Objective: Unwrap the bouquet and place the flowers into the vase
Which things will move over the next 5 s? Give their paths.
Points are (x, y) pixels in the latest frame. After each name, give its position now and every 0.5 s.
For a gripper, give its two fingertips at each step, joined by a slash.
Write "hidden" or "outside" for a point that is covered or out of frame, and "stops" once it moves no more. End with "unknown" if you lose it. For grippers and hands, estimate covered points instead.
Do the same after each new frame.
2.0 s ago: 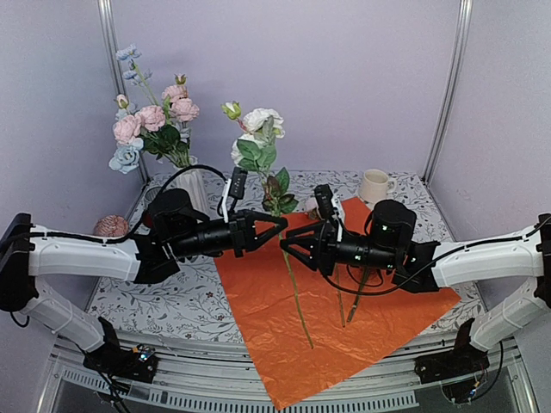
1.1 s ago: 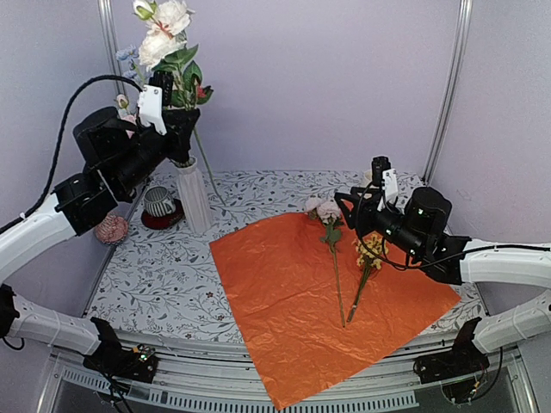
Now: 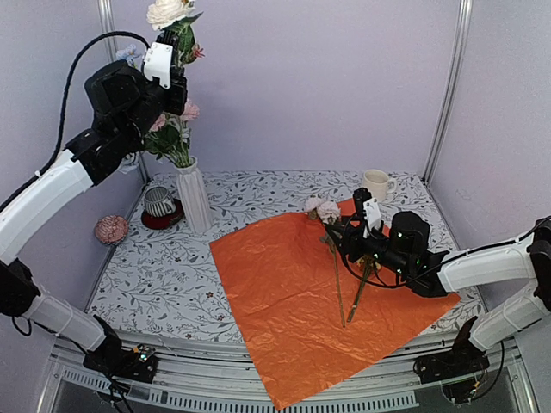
white rose stem: (179, 50) (188, 60) (194, 83) (190, 97) (189, 110) (189, 122) (192, 127) (195, 130) stops
robot's left gripper: (179, 71)/(181, 71) (183, 81)/(185, 82) (193, 105)/(195, 105) (187, 120)/(189, 120) (188, 136)/(190, 136) (188, 145)/(190, 145) (186, 153)/(197, 155) (178, 149)/(200, 151) (199, 162)/(221, 165) (236, 206)/(264, 214) (230, 209)/(261, 218)
robot's right gripper: (326, 227)/(341, 219) (326, 228)/(340, 220) (322, 227)/(337, 219) (321, 229)/(336, 220) (321, 229)/(336, 221) (321, 228)/(335, 219) (321, 228)/(335, 219) (319, 230)/(334, 221) (324, 236)/(340, 234) (327, 262)/(342, 262) (327, 266)/(338, 267)

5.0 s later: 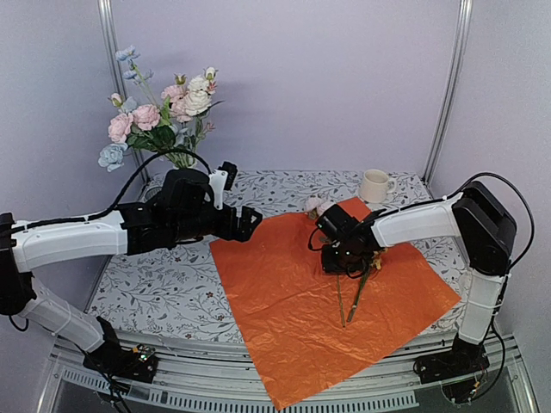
pale pink peony stem: (330, 236) (329, 236) (329, 207) (330, 168) (327, 161) (317, 168) (307, 175) (288, 170) (259, 151) (230, 132) (190, 94)
robot's left gripper: (229, 209)/(261, 218) (229, 212)/(261, 220) (238, 219)/(265, 225) (250, 210)/(271, 215) (263, 206)/(279, 212) (291, 213)/(304, 220) (310, 218)/(319, 224) (319, 221)/(322, 223) (317, 221)/(318, 222) (275, 189)/(276, 189) (206, 132)/(207, 132)
robot's right gripper: (327, 266)/(338, 267) (333, 265)/(335, 265) (335, 248)/(337, 249) (337, 212)/(338, 212) (330, 230)/(331, 229) (320, 242)/(320, 241) (318, 242)/(319, 241) (317, 242)/(318, 241) (312, 248)/(322, 234) (315, 245)/(334, 225) (317, 241)/(338, 222)

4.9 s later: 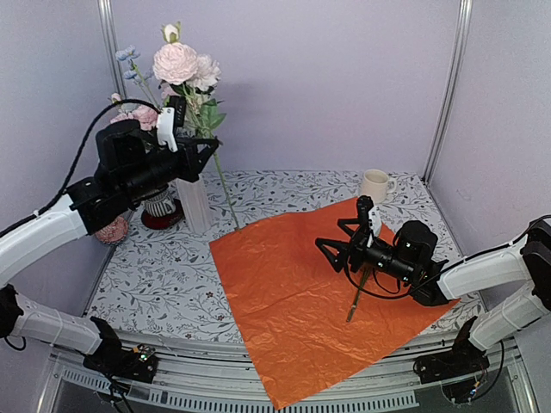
pale pink peony stem: (196, 100) (152, 52) (161, 57) (165, 76) (176, 98) (184, 115) (191, 127) (195, 132) stops
robot's left gripper: (215, 143)/(216, 144) (164, 82)/(166, 82) (168, 82)/(169, 82) (170, 96)/(171, 96) (182, 118)/(183, 118) (187, 136)/(188, 136) (191, 152)/(193, 152) (195, 159)/(196, 159) (188, 160)/(203, 160) (186, 165)/(202, 164) (180, 200)/(195, 201)

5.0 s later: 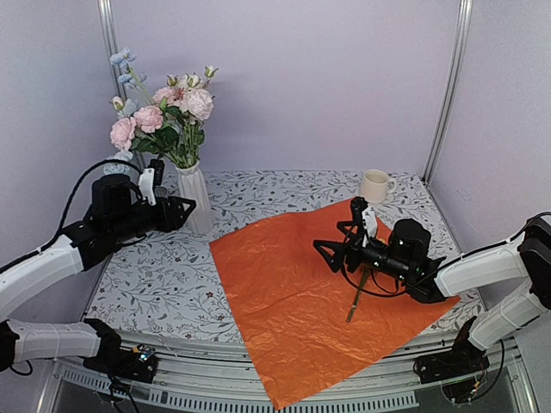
yellow flower bunch: (367, 267) (367, 267) (367, 267) (367, 267) (366, 265) (354, 239) (343, 197) (338, 189) (334, 188) (325, 193) (286, 177)
robot's left gripper: (181, 204)/(196, 204) (204, 224)/(215, 227) (215, 226)/(225, 230) (221, 230)/(230, 234) (221, 232)/(230, 236) (228, 238)/(237, 242) (282, 237)/(288, 245) (318, 231)/(322, 238) (332, 235)/(334, 244) (336, 237)/(336, 237) (296, 227)/(296, 227)
robot's right gripper: (315, 243)/(337, 225) (342, 245)/(363, 247) (365, 277)/(381, 283) (359, 281)/(372, 284) (362, 275)/(370, 278) (353, 248)/(353, 248) (344, 216)/(344, 216) (339, 216)/(338, 216) (335, 218)/(335, 217) (332, 220)/(330, 213) (335, 218)/(337, 206)

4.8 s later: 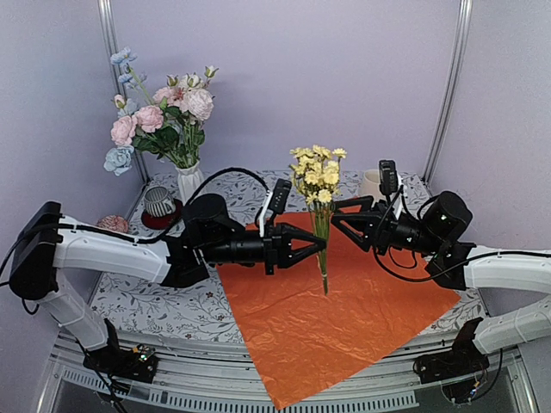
yellow flower bunch: (319, 198) (246, 151) (181, 99) (187, 104) (184, 116) (185, 133) (187, 139) (188, 141) stops
robot's left gripper: (324, 240)/(324, 241) (249, 191)/(250, 191) (188, 129)/(188, 130) (184, 128)/(185, 128) (181, 138)/(182, 139) (187, 154)/(188, 154) (189, 162)/(190, 162) (188, 162)/(193, 163) (186, 166)/(196, 167) (184, 167)/(198, 170) (179, 173)/(195, 176)
robot's right gripper: (332, 218)/(331, 207) (336, 213)/(345, 201) (331, 238)/(345, 226) (331, 235)/(345, 223) (331, 236)/(345, 223) (329, 236)/(343, 223) stops

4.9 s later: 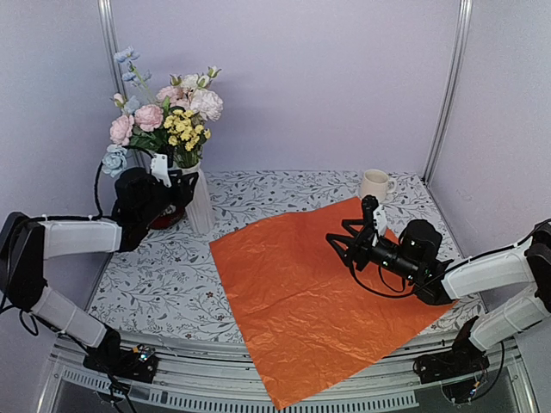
robot's left gripper: (181, 172)/(196, 175) (184, 178)/(199, 180) (188, 115)/(188, 115) (189, 127)/(189, 127) (187, 132)/(188, 132) (175, 157)/(178, 157) (156, 208)/(182, 209) (133, 211)/(162, 211) (126, 210)/(155, 209) (130, 211)/(159, 214) (132, 212)/(161, 216)
robot's right gripper: (327, 236)/(342, 223) (327, 237)/(341, 224) (326, 237)/(340, 223) (325, 237)/(340, 223) (324, 238)/(339, 225) (326, 236)/(342, 222) (354, 225)/(375, 215) (396, 202)/(427, 205) (419, 213)/(446, 216) (421, 216)/(450, 217) (419, 209)/(448, 208)

